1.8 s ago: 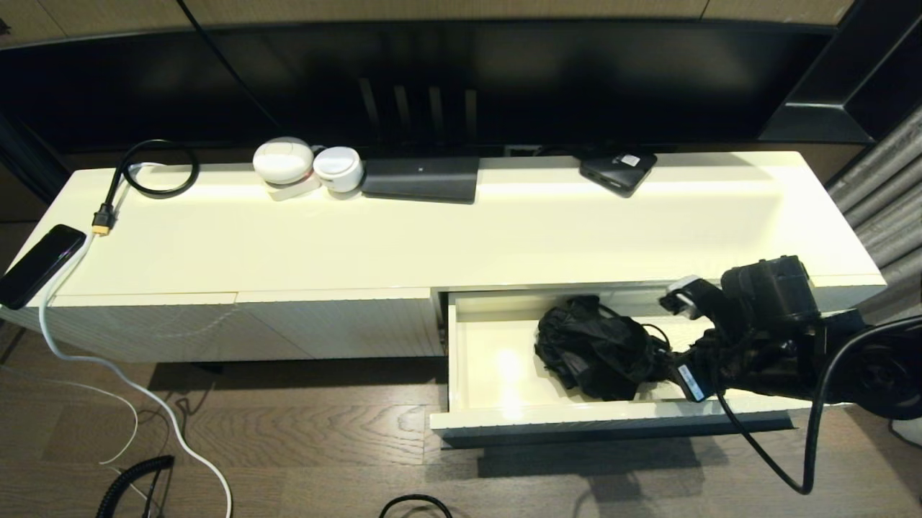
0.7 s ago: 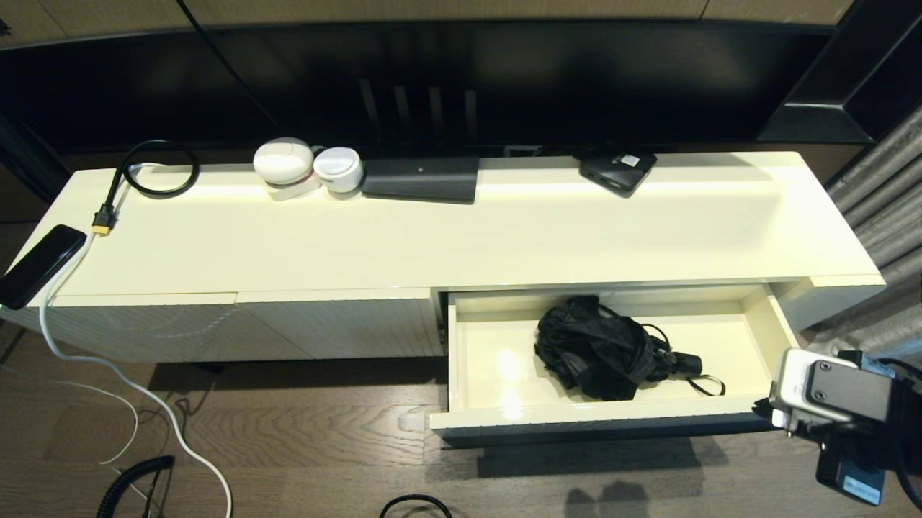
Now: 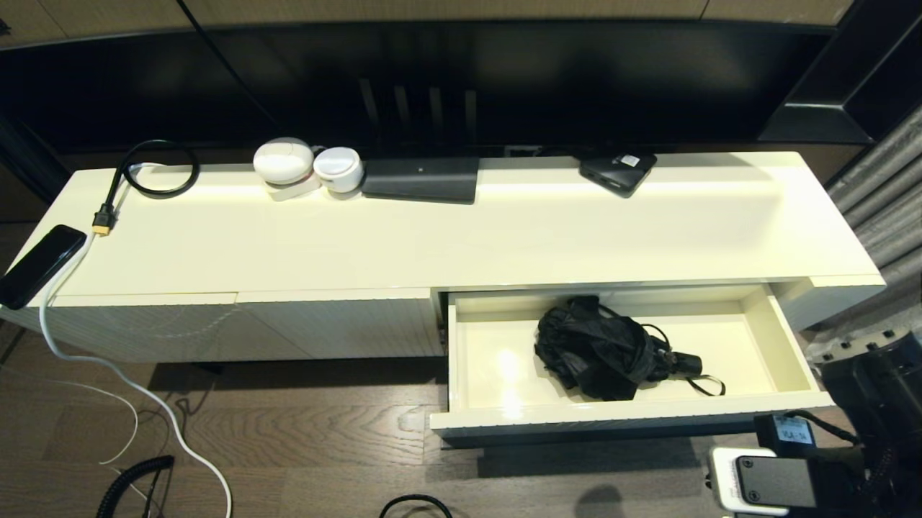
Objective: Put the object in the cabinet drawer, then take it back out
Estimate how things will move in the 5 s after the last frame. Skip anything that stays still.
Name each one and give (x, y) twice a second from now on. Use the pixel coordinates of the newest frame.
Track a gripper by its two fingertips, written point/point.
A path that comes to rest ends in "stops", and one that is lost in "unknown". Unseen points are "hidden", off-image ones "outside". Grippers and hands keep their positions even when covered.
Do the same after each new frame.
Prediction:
cream cabinet drawer: (622, 368) (622, 368) (623, 367) (625, 355) (624, 350) (622, 336) (619, 319) (616, 305) stops
black folding umbrella: (606, 351) (606, 351) (606, 349) (604, 338) (602, 332) (598, 315) (594, 295) (589, 276) hidden hidden hidden
thin black coiled cable: (640, 337) (640, 337) (639, 335) (635, 325) (633, 319) (629, 304) (622, 289) hidden hidden hidden hidden
robot's right gripper: (716, 487)/(716, 484) (666, 463)/(666, 461) (643, 435)/(643, 434) (643, 412)/(644, 410) (642, 403)/(642, 401) (626, 378)/(627, 377) (611, 347)/(612, 346) (608, 316)/(609, 314) (606, 305)/(607, 304) (622, 306)/(622, 305) (717, 352)/(718, 351)

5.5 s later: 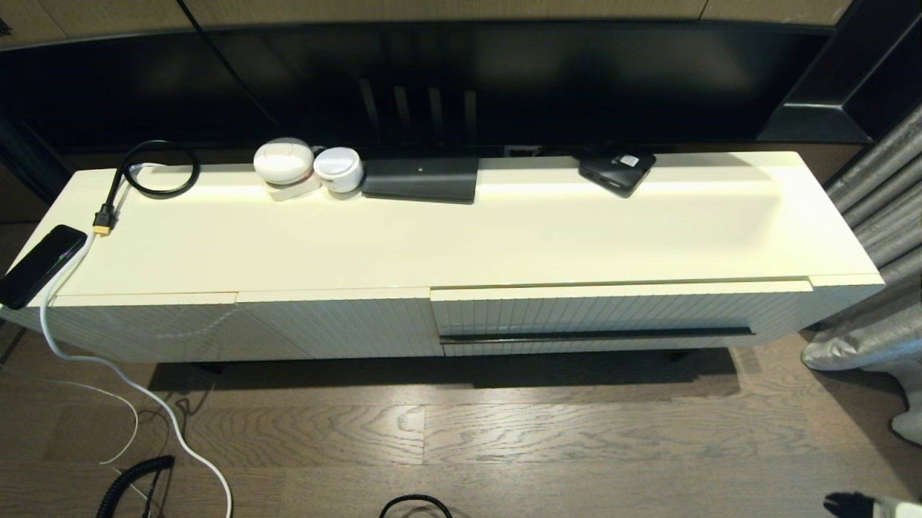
robot's right gripper: (835, 504)/(835, 501) outside (689, 441)/(689, 439) (627, 393)/(627, 384) (615, 420)/(613, 370) (607, 435)/(600, 371) (609, 426)/(598, 362) (603, 415)/(594, 353) (601, 400)/(594, 340) (596, 396)/(590, 337) (595, 388)/(591, 331)

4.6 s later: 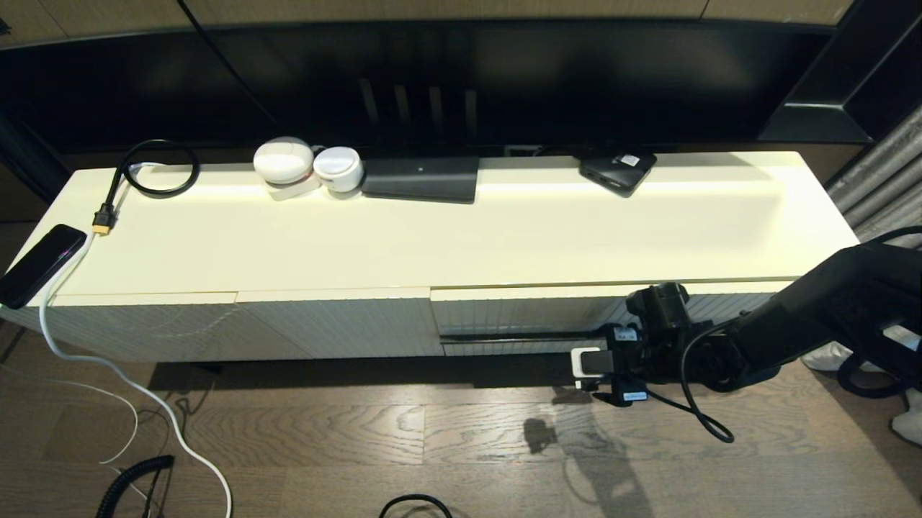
cream cabinet drawer: (615, 299) (615, 299) (615, 299) (617, 308) (619, 316) (621, 324) stops
robot's right gripper: (595, 395)/(589, 337) (595, 388)/(591, 331) (597, 394)/(592, 337) (600, 409)/(593, 350) (608, 428)/(599, 366) (623, 453)/(611, 384) (654, 453)/(642, 381) (754, 453)/(752, 449) (787, 428)/(787, 425) (701, 343)/(701, 342) (664, 325)/(664, 323)

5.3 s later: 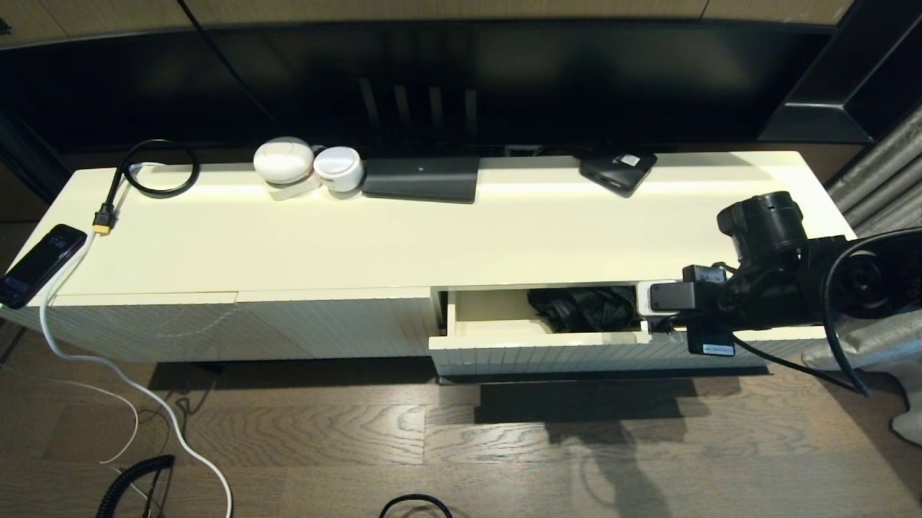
cream cabinet drawer: (621, 324) (621, 326) (621, 328) (621, 332) (623, 338) (624, 347) (625, 357) stops
black folding umbrella: (596, 302) (596, 304) (596, 306) (597, 310) (598, 318) (600, 331) (602, 344) stops
thin black coiled cable: (627, 294) (627, 295) (627, 296) (627, 298) (630, 305) (632, 317) (634, 329) stops
robot's right gripper: (662, 320)/(662, 319) (657, 315)/(657, 313) (654, 323)/(654, 322) (662, 344)/(662, 342) (669, 359)/(668, 357) (678, 382)/(678, 380) (687, 407)/(687, 405) (697, 424)/(697, 423) (696, 388)/(696, 386) (724, 381)/(724, 379) (713, 389)/(713, 387)

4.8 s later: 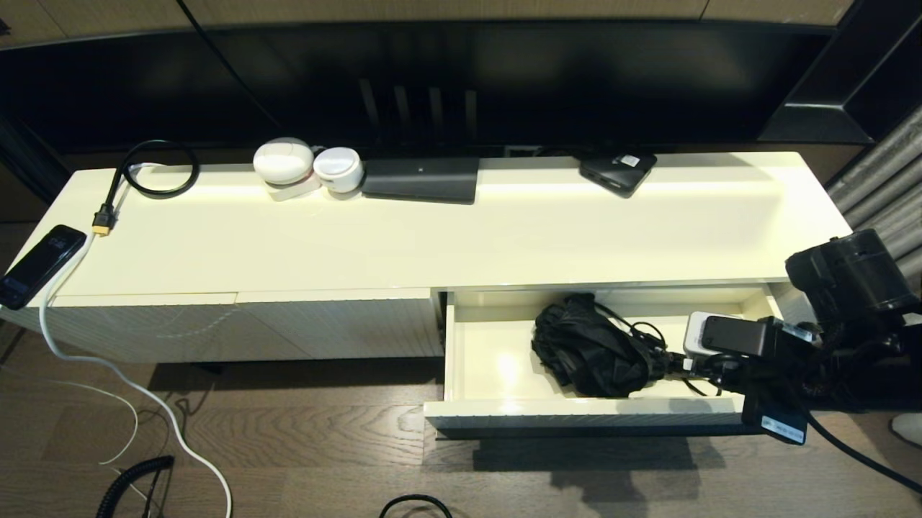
robot's right gripper: (720, 386)/(720, 384) (706, 387)/(706, 385) (688, 394)/(677, 351) (696, 406)/(678, 343) (697, 402)/(678, 334) (651, 390)/(638, 323) (640, 382)/(628, 316) (636, 396)/(623, 331) (627, 390)/(614, 327) (650, 391)/(633, 327) (672, 391)/(653, 328)

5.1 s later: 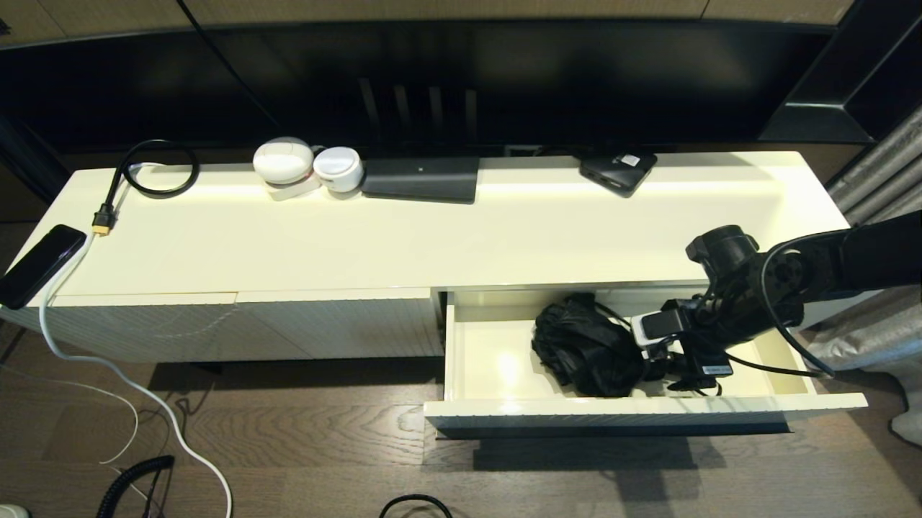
black folding umbrella: (604, 350) (604, 350) (605, 351) (607, 352) (610, 353) (621, 354) stops
thin black coiled cable: (635, 334) (635, 334) (638, 334) (640, 334) (645, 332) (663, 320) (670, 304) (662, 272) (626, 240) (573, 237) (560, 235)
robot's right gripper: (673, 390)/(654, 327) (673, 390)/(655, 329) (666, 367)/(661, 351) (669, 361)/(667, 354) (679, 351)/(677, 344) (692, 338)/(692, 337) (702, 324)/(702, 323) (700, 292)/(700, 290) (644, 258)/(645, 257) (580, 255)/(581, 253) (567, 266)/(574, 245)

